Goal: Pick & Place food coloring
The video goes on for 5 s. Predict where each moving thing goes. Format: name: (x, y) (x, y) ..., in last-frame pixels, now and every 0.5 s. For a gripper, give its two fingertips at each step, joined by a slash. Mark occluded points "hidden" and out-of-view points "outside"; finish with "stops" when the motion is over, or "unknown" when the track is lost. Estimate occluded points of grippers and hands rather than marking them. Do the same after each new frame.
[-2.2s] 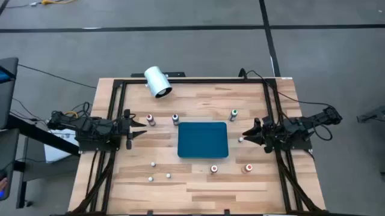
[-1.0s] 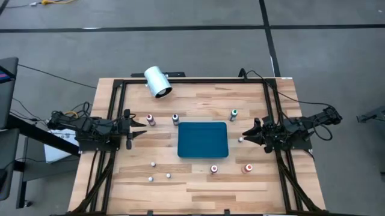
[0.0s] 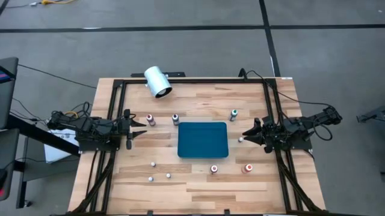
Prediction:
robot's right gripper: (243, 138)/(242, 135) (243, 138)/(242, 135) (244, 138)/(242, 134) (245, 127)/(244, 124) (255, 111)/(255, 108) (252, 110)/(253, 107) (249, 117)/(251, 114) (245, 120)/(247, 117) (242, 118)/(246, 112) (238, 116)/(243, 109) (232, 116)/(236, 109)

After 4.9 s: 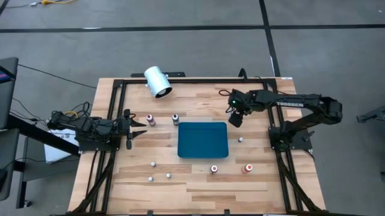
robot's right gripper: (233, 116)/(238, 109) (230, 117)/(235, 110) (231, 115)/(234, 111) (233, 114)/(235, 110) (221, 102)/(223, 97) (211, 112)/(211, 106) (210, 117)/(209, 111) (215, 115)/(217, 110) (216, 127)/(219, 122) (212, 131)/(216, 125) (213, 136)/(216, 130)

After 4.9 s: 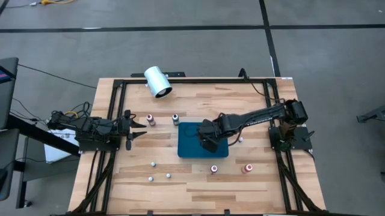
robot's right gripper: (212, 136)/(215, 130) (216, 133)/(218, 127) (219, 131)/(221, 125) (218, 132)/(220, 126) (218, 133)/(221, 126) (223, 132)/(226, 126) (223, 130)/(226, 124) (225, 127)/(228, 120) (229, 127)/(232, 120) (230, 129)/(232, 122) (234, 124)/(236, 117)

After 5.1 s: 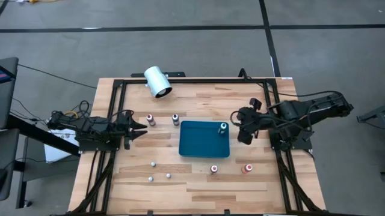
robot's left gripper: (148, 127)/(148, 131) (148, 124)/(148, 128) (153, 122)/(153, 127) (161, 116)/(162, 120) (170, 115)/(171, 119) (172, 118)/(173, 122) (172, 118)/(173, 122) (171, 116)/(173, 121) (170, 112)/(173, 118) (174, 114)/(177, 121) (174, 112)/(177, 119)
robot's right gripper: (235, 123)/(237, 117) (238, 126)/(239, 122) (244, 124)/(245, 120) (252, 121)/(252, 118) (253, 121)/(253, 118) (253, 121)/(253, 118) (248, 130)/(247, 127) (246, 133)/(245, 130) stops

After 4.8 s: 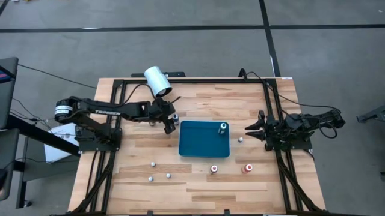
blue food coloring bottle: (176, 120) (176, 120) (176, 120) (176, 119) (175, 115) (176, 110) (184, 114) (187, 116) (199, 120) (210, 123) (212, 125)
robot's left gripper: (174, 112)/(177, 119) (176, 113)/(179, 120) (176, 113)/(179, 118) (177, 113)/(178, 117) (176, 110)/(178, 114) (175, 102)/(177, 106) (181, 106)/(181, 110) (182, 106)/(183, 110) (194, 113)/(195, 117) (212, 117)/(213, 121) (214, 120)/(215, 124)

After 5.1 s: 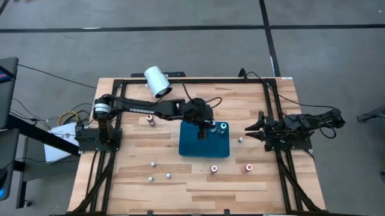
robot's left gripper: (214, 121)/(215, 126) (214, 120)/(215, 125) (215, 125)/(215, 129) (215, 125)/(215, 130) (215, 124)/(216, 129) (215, 123)/(215, 128) (215, 122)/(216, 129) (212, 120)/(213, 127) (197, 116)/(198, 124) (182, 115)/(183, 122) (186, 113)/(188, 121)

